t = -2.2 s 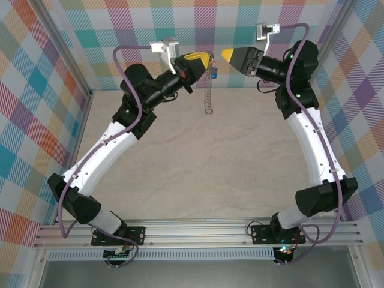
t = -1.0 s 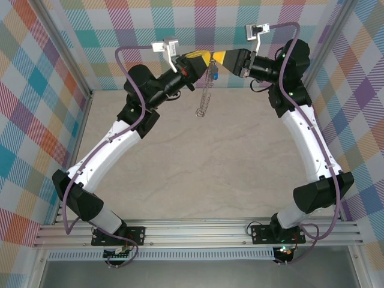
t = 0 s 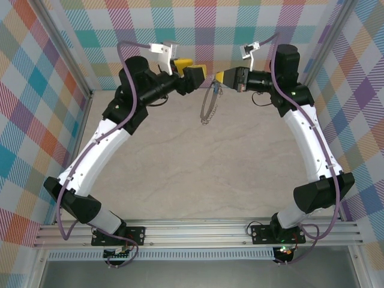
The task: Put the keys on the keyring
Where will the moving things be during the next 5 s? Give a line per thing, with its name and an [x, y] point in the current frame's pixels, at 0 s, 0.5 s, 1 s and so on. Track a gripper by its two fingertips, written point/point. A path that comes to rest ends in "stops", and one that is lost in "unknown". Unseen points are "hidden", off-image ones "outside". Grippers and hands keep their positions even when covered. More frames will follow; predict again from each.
keyring with keys and straps: [211, 100] [210, 102] [209, 103] [209, 105] [210, 102] [210, 92] [208, 83] [208, 81] [213, 80] [209, 83] [209, 80]
robot's left gripper: [191, 61]/[204, 66] [197, 67]/[206, 70] [205, 76]/[209, 77] [208, 81]/[212, 81] [212, 81]/[212, 81] [215, 77]/[215, 77] [208, 58]/[208, 58] [210, 56]/[210, 56] [212, 54]/[212, 54] stops
robot's right gripper: [217, 76]/[217, 76] [216, 83]/[216, 83] [214, 83]/[214, 83] [214, 83]/[214, 83] [215, 82]/[215, 82] [225, 78]/[227, 80] [228, 72]/[230, 73] [219, 71]/[224, 71] [213, 70]/[218, 69] [211, 74]/[211, 74] [210, 78]/[210, 78]

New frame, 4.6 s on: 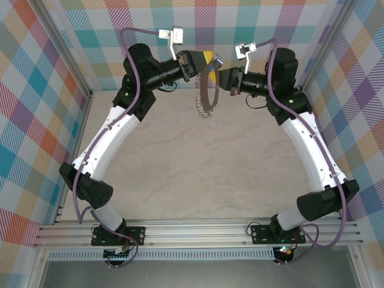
keyring with keys and straps: [208, 84] [209, 79] [206, 75] [211, 77] [209, 77] [208, 75] [208, 76] [208, 77] [207, 77] [208, 81] [211, 92]
robot's left gripper: [212, 54]/[212, 54] [211, 52]/[211, 52] [211, 51]/[211, 51] [210, 54]/[210, 54] [208, 52]/[208, 52] [208, 51]/[208, 51] [208, 51]/[208, 51] [208, 51]/[208, 51] [208, 50]/[208, 50] [208, 50]/[208, 50] [199, 57]/[204, 56]
robot's right gripper: [211, 75]/[211, 75] [208, 80]/[208, 80] [202, 79]/[202, 79] [215, 91]/[219, 90] [226, 63]/[230, 63] [222, 49]/[223, 51] [218, 48]/[219, 49] [213, 50]/[213, 51] [211, 50]/[212, 50] [210, 51]/[210, 51] [217, 66]/[217, 66]

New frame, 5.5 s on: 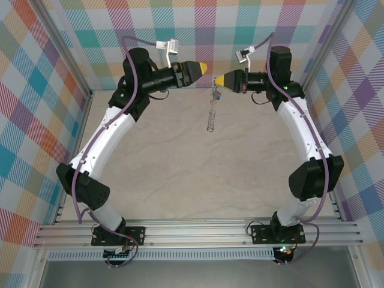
keyring with keys and straps: [214, 103] [214, 103] [214, 104] [211, 104] [211, 104] [212, 104] [211, 97] [211, 93] [211, 90] [211, 87] [210, 86]
robot's left gripper: [198, 67]/[205, 66] [208, 79]/[212, 78] [211, 78]/[213, 77] [213, 79]/[214, 78] [214, 80]/[214, 79] [215, 80]/[215, 80] [211, 72]/[211, 72] [211, 69]/[211, 69] [208, 65]/[208, 65] [208, 62]/[208, 62] [209, 59]/[209, 59]
robot's right gripper: [216, 82]/[216, 82] [215, 84]/[215, 84] [215, 83]/[215, 83] [215, 82]/[215, 82] [215, 82]/[215, 82] [216, 82]/[216, 83] [218, 80]/[219, 82] [217, 80]/[219, 82] [229, 79]/[234, 81] [220, 84]/[227, 86] [212, 79]/[219, 79]

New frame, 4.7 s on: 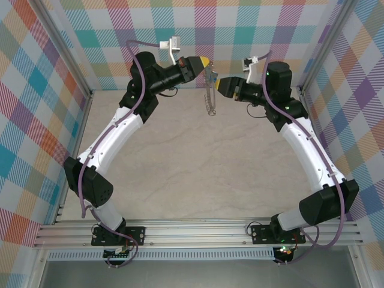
keyring with keys and straps: [211, 86] [209, 86] [211, 89] [211, 86] [211, 87] [210, 91] [215, 97] [214, 97] [212, 97] [211, 96] [211, 93]
robot's left gripper: [208, 60]/[208, 60] [209, 59]/[209, 59] [210, 60]/[210, 60] [210, 60]/[210, 60] [209, 59]/[210, 59] [207, 61]/[210, 60] [203, 65]/[209, 66] [208, 77]/[211, 77] [213, 75]/[213, 75] [213, 73]/[213, 73] [211, 67]/[211, 67]
robot's right gripper: [215, 84]/[222, 85] [214, 77]/[221, 77] [220, 64]/[225, 65] [215, 63]/[217, 65] [211, 63]/[211, 63] [213, 66]/[213, 66] [214, 75]/[214, 75] [213, 79]/[213, 79] [214, 76]/[214, 76] [214, 73]/[214, 73] [219, 72]/[219, 74]

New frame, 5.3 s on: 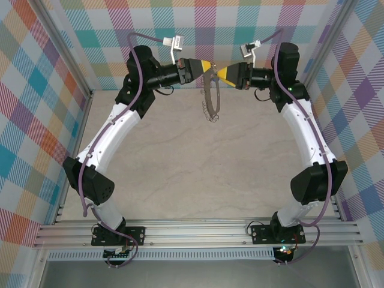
robot's right gripper: [218, 74]/[219, 77] [213, 77]/[213, 77] [206, 78]/[206, 78] [214, 77]/[215, 79] [228, 64]/[229, 66] [215, 57]/[215, 59] [212, 63]/[213, 65] [214, 61]/[214, 62] [214, 59]/[214, 59] [214, 59]/[213, 60] [213, 63]/[213, 63]

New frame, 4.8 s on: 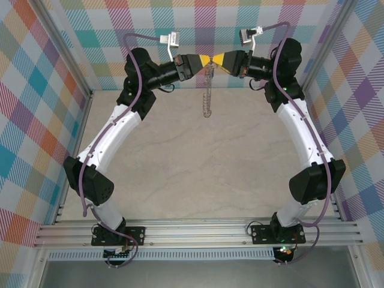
keyring with keys and straps: [209, 86] [212, 93] [215, 98] [212, 100] [208, 102] [206, 102] [208, 92] [208, 85] [205, 83] [214, 80] [201, 78]
robot's left gripper: [209, 59]/[209, 59] [205, 66]/[210, 66] [204, 76]/[209, 78] [204, 82]/[208, 83] [207, 81]/[209, 82] [207, 80]/[208, 80] [207, 70]/[207, 70] [206, 62]/[206, 62] [205, 60]/[205, 60] [205, 55]/[205, 55] [205, 51]/[205, 51]
robot's right gripper: [213, 60]/[213, 60] [217, 69]/[217, 69] [216, 77]/[216, 77] [215, 78]/[215, 78] [210, 80]/[210, 80] [210, 79]/[210, 79] [211, 77]/[211, 79] [211, 76]/[211, 77] [212, 75]/[212, 75] [229, 69]/[230, 70] [228, 61]/[231, 62]

